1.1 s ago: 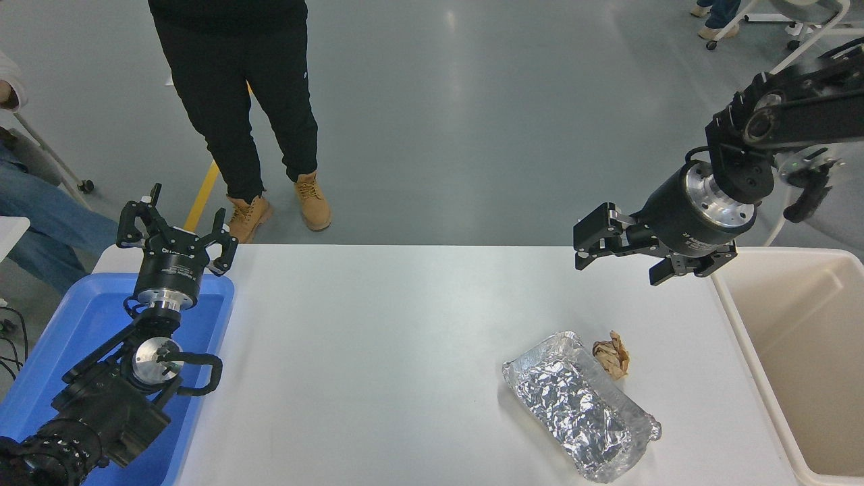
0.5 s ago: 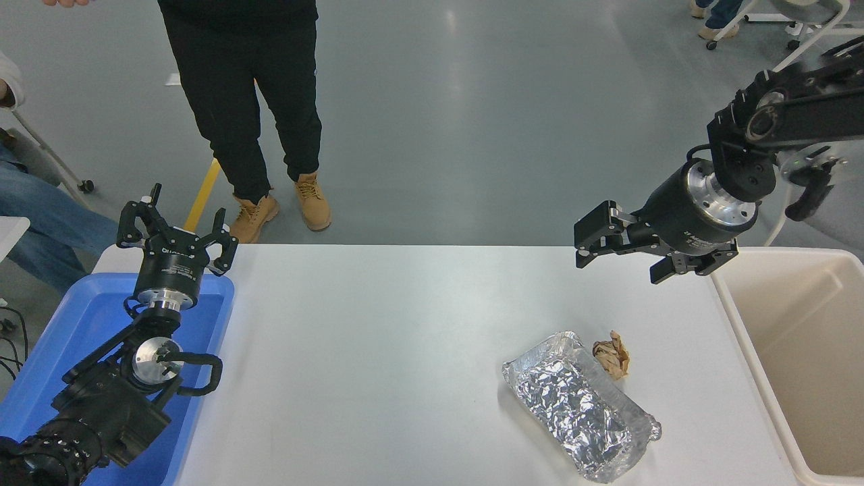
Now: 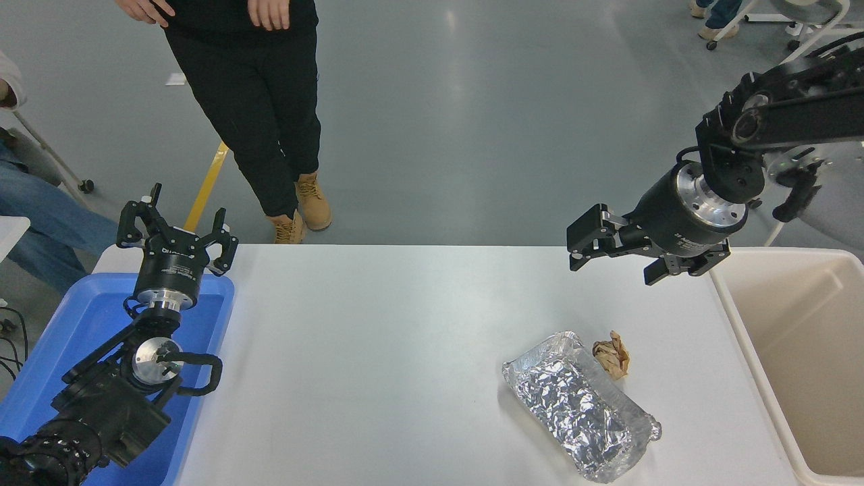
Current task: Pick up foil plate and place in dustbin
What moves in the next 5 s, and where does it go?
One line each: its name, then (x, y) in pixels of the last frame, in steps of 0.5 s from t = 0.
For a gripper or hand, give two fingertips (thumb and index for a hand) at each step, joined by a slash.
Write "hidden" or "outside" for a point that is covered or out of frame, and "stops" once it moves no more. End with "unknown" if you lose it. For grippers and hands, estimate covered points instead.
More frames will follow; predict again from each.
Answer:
crinkled aluminium foil plate: (579, 405) (579, 405) (579, 405) (579, 405) (579, 405) (579, 405) (579, 405) (577, 407) (567, 374) (569, 309) (577, 186)
human hand on the left: (174, 14)/(166, 26) (143, 11)/(142, 22) (181, 10)/(187, 20) outside outside outside outside outside outside outside outside
human hand on the right: (255, 23)/(267, 28) (297, 3)/(315, 6) (335, 2)/(345, 10) outside outside outside outside outside outside outside outside
robot's right gripper: (578, 262)/(647, 276) (597, 267)/(666, 283) (602, 276)/(670, 293) (621, 316)/(686, 337) (644, 410)/(708, 441) (616, 437)/(672, 476) (610, 442)/(646, 472) (625, 458)/(625, 458) (626, 431)/(626, 431) (632, 333)/(632, 333) (648, 211)/(648, 211)

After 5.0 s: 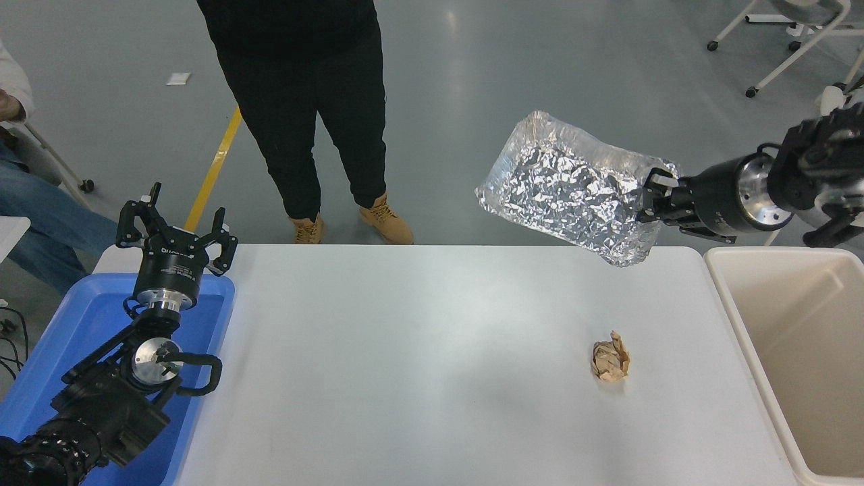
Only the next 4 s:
crinkled aluminium foil plate: (576, 188) (614, 134) (737, 138) (818, 193) (809, 302) (803, 352) hidden hidden hidden
human hand on the left: outside outside outside outside (262, 18)/(293, 23) (261, 40)/(298, 46) (303, 39)/(346, 43) (388, 15)/(430, 17) (416, 9)/(459, 12)
robot's right gripper: (647, 213)/(647, 213) (694, 169)/(694, 169) (814, 177)/(814, 177) outside outside (859, 376)/outside (803, 251)/(829, 301) (635, 168)/(674, 202) (575, 211)/(628, 232)

